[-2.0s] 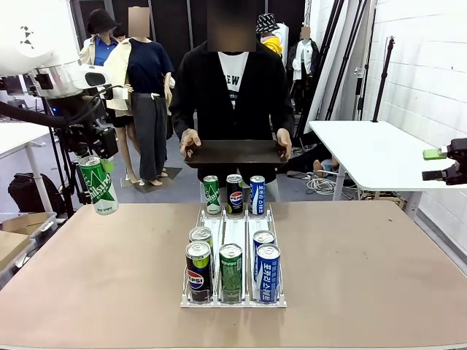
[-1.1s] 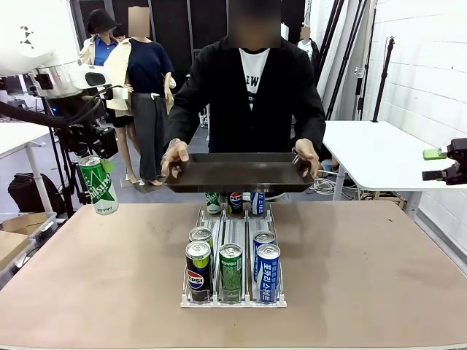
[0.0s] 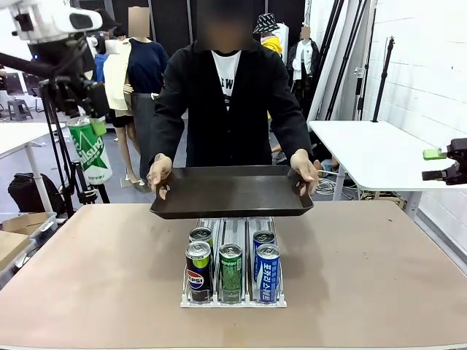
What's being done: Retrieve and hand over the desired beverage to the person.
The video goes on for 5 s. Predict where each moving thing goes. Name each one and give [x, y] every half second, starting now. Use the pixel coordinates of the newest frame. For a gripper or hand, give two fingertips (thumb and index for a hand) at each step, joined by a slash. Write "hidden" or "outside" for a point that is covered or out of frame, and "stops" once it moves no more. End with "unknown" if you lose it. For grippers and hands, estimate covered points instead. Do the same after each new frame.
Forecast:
green Chilsung cider can: [90, 150] [129, 125] [155, 129] [181, 132] [207, 136] [212, 145] [216, 156] [215, 164] stops
robot's left gripper: [102, 133]/[84, 130] [142, 109]/[126, 106] [182, 109]/[165, 106] [207, 120]/[191, 115] [218, 126]/[203, 121] [223, 136]/[209, 131] [227, 146]/[213, 141] [226, 154]/[212, 149] [226, 150]/[208, 144] [223, 130]/[199, 123] [220, 128]/[195, 120]

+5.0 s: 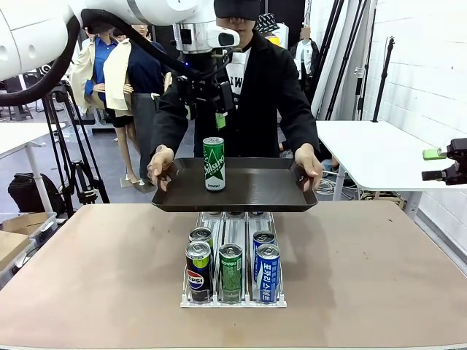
green Chilsung cider can: [214, 164] [215, 165] [215, 165] [217, 150] [218, 132] [220, 130] [222, 140] [223, 148] [223, 154] [222, 159] [222, 163]
dark brown serving tray: [235, 184] [236, 185] [236, 185] [236, 170] [236, 152] [236, 148] [236, 153] [235, 159] [234, 165] [233, 171] [233, 175]
hand on the left: [157, 173]/[154, 184] [158, 174]/[155, 184] [158, 173]/[155, 184] [164, 158]/[159, 169] [171, 139]/[164, 151] [178, 137]/[171, 148] [186, 147]/[180, 156] [190, 155]/[186, 163] [190, 161]/[186, 168] [190, 168]/[186, 173] [190, 171]/[186, 176]
hand on the right: [313, 174]/[316, 187] [314, 174]/[316, 188] [314, 174]/[317, 188] [309, 159]/[314, 174] [304, 140]/[311, 157] [296, 137]/[303, 153] [287, 145]/[292, 158] [275, 154]/[280, 165] [257, 162]/[267, 174] [239, 171]/[254, 182] [228, 168]/[246, 178]
robot's left gripper: [220, 128]/[195, 120] [221, 128]/[196, 120] [221, 128]/[196, 120] [216, 124]/[190, 120] [172, 122]/[147, 130] [120, 128]/[103, 145] [86, 139]/[79, 162] [63, 150]/[68, 177] [54, 161]/[58, 189] [50, 163]/[56, 192] [51, 164]/[56, 192]

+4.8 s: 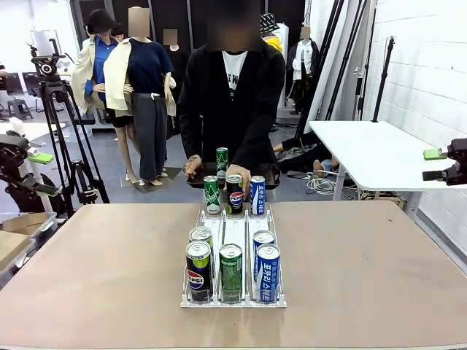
black Pepsi can: [234, 195] [235, 172] [235, 149] [236, 125] [234, 126] [234, 129] [234, 133] [234, 154] [234, 180] [234, 192] [234, 195]
hand on the right: [228, 176]/[246, 187] [228, 157]/[246, 164] [227, 139]/[245, 140] [226, 120]/[245, 116] [225, 121]/[244, 117] [224, 124]/[243, 120] [225, 129]/[244, 124] [227, 143]/[244, 144] [229, 165]/[244, 170] [230, 176]/[244, 182] [235, 175]/[247, 180]

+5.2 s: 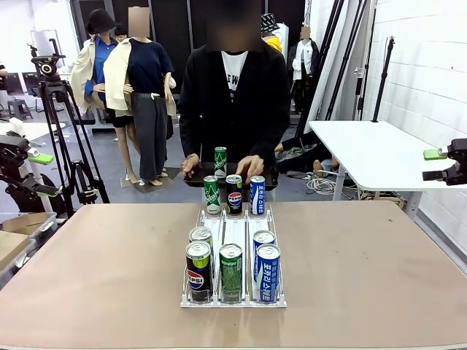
hand on the right: [238, 173]/[249, 177] [279, 169]/[280, 180] [275, 167]/[275, 177] [276, 166]/[276, 175] [279, 163]/[281, 172] [282, 161]/[283, 171] stops
robot's left gripper: [51, 164]/[56, 192] [51, 164]/[56, 192] [51, 164]/[56, 192] [51, 164]/[56, 192] [51, 164]/[56, 192] [51, 163]/[57, 192] [56, 140]/[58, 173] [84, 125]/[75, 157] [110, 128]/[94, 154] [147, 147]/[122, 163] [176, 164]/[143, 172]

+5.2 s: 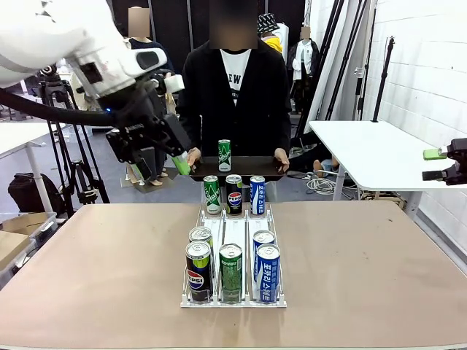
robot's left gripper: [186, 175]/[151, 179] [201, 196]/[163, 194] [207, 211]/[170, 203] [211, 216]/[174, 207] [213, 227]/[177, 217] [213, 243]/[177, 231] [216, 252]/[180, 240] [216, 255]/[180, 244] [213, 252]/[179, 242] [212, 255]/[178, 245] [212, 257]/[178, 248]

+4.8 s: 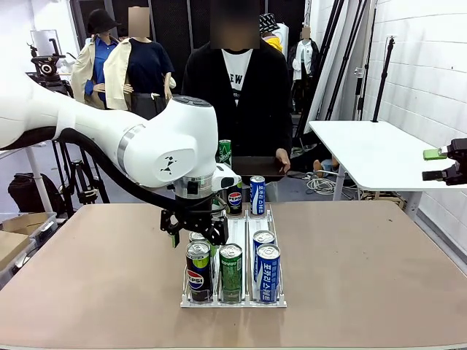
black Pepsi can: [199, 271] [199, 271] [199, 271] [199, 271] [199, 271] [199, 271] [199, 271] [199, 271] [195, 261] [183, 236] [156, 199]
black Pepsi can: [202, 254] [202, 254] [202, 254] [202, 254] [202, 254] [202, 254] [202, 254] [202, 254] [202, 254] [204, 256] [199, 271]
robot's left gripper: [212, 255]/[178, 245] [213, 259]/[178, 250] [213, 261]/[178, 253] [214, 265]/[178, 258] [215, 264]/[180, 258] [211, 265]/[187, 261] [211, 265]/[188, 261] [211, 265]/[187, 261] [206, 256]/[183, 252] [196, 229]/[171, 226] [168, 192]/[142, 190]

